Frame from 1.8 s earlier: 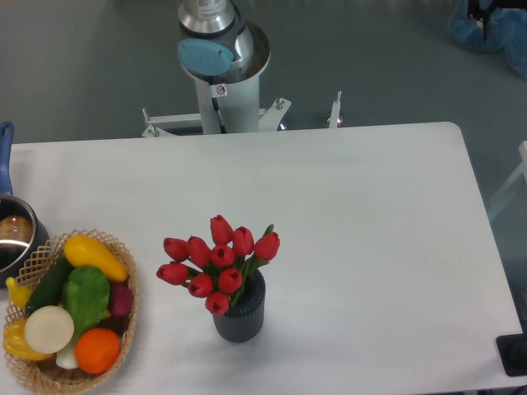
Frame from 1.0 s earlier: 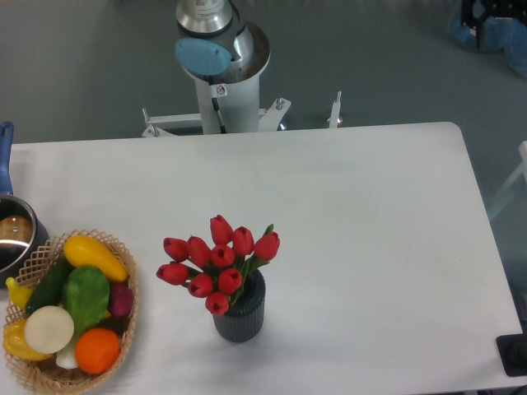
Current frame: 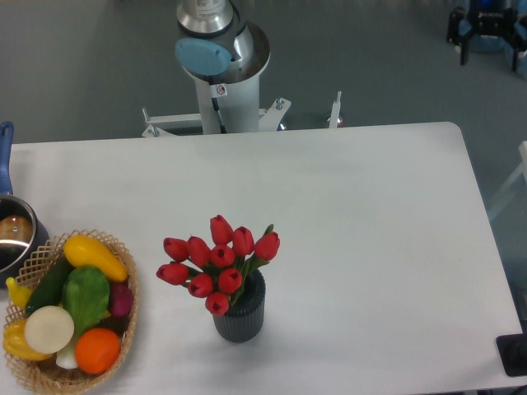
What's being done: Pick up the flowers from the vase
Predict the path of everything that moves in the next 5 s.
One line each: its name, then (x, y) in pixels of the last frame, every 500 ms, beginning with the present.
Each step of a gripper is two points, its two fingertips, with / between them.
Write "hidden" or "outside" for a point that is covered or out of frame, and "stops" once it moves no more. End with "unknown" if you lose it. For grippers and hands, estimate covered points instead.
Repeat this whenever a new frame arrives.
gripper: (514, 66)/(466, 62) (499, 82)/(451, 76) (483, 104)/(437, 96) (449, 136)/(402, 126) (410, 175)/(362, 160) (358, 209)/(313, 185) (309, 229)/(268, 199) (292, 237)/(254, 205) (273, 252)/(238, 217) (260, 262)/(227, 226) (259, 265)/(226, 229)

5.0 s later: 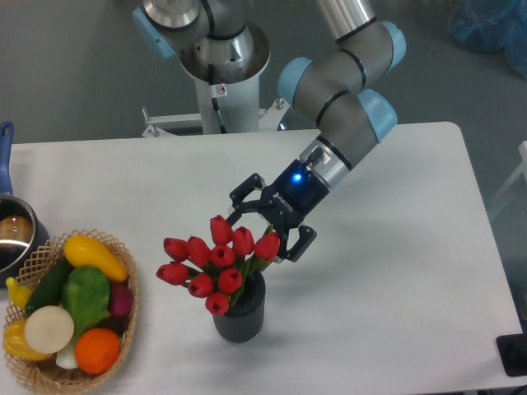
bouquet of red tulips: (222, 268) (222, 268) (222, 268) (222, 268) (220, 268) (217, 267) (213, 266) (209, 265) (214, 258) (218, 252) (222, 245)
gripper: (259, 265)/(226, 229) (259, 277)/(227, 239) (254, 281)/(223, 243) (246, 284)/(215, 245) (238, 288)/(207, 247) (236, 291)/(206, 250) (234, 295)/(204, 253) (224, 296)/(199, 260) (223, 292)/(206, 267) (225, 288)/(212, 270) (234, 282)/(220, 264)

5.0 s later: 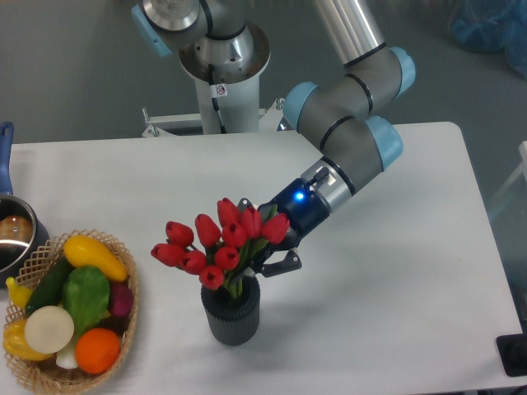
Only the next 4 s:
bouquet of red tulips: (222, 245) (217, 229) (212, 210) (209, 186) (205, 162) (260, 144) (321, 130) (403, 129) (448, 129)
gripper: (234, 282)/(220, 264) (227, 269)/(212, 250) (220, 249)/(204, 230) (221, 230)/(203, 211) (214, 206)/(196, 186) (241, 183)/(219, 163) (338, 175)/(312, 161) (440, 169)/(412, 161) (463, 158)/(436, 152)

